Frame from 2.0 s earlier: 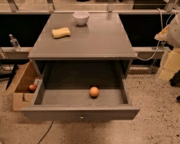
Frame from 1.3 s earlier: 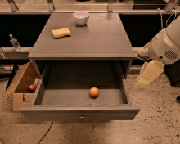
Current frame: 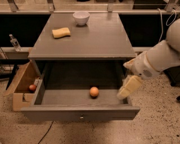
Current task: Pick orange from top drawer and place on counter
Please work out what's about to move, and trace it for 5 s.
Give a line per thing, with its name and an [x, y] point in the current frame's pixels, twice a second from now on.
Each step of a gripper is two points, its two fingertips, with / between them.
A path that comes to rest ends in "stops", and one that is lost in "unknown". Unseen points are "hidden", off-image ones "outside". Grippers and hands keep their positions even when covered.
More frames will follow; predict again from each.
orange: [94, 92] [94, 92] [94, 92] [94, 92] [94, 92] [94, 92] [94, 92] [94, 92] [95, 92] [96, 92] [101, 88]
robot gripper: [120, 97]/[124, 65] [112, 98]/[116, 68] [107, 99]/[111, 70] [102, 97]/[107, 70] [98, 95]/[104, 69] [94, 94]/[100, 70] [92, 96]/[98, 73] [90, 98]/[97, 77] [91, 97]/[95, 81] [91, 96]/[94, 85] [95, 91]/[97, 83]

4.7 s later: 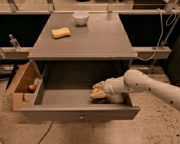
orange: [97, 93] [103, 86] [109, 80] [114, 72] [115, 60] [116, 48] [112, 39] [108, 36] [103, 36] [102, 36] [101, 37]
robot gripper: [91, 95]/[93, 87] [97, 89]/[99, 80] [103, 84]/[105, 74] [107, 75]/[110, 66] [108, 63]/[111, 54] [109, 51]/[112, 42] [105, 39]/[110, 32] [102, 34]/[107, 29] [96, 34]/[102, 30] [95, 34]/[101, 30] [94, 35]/[100, 31]

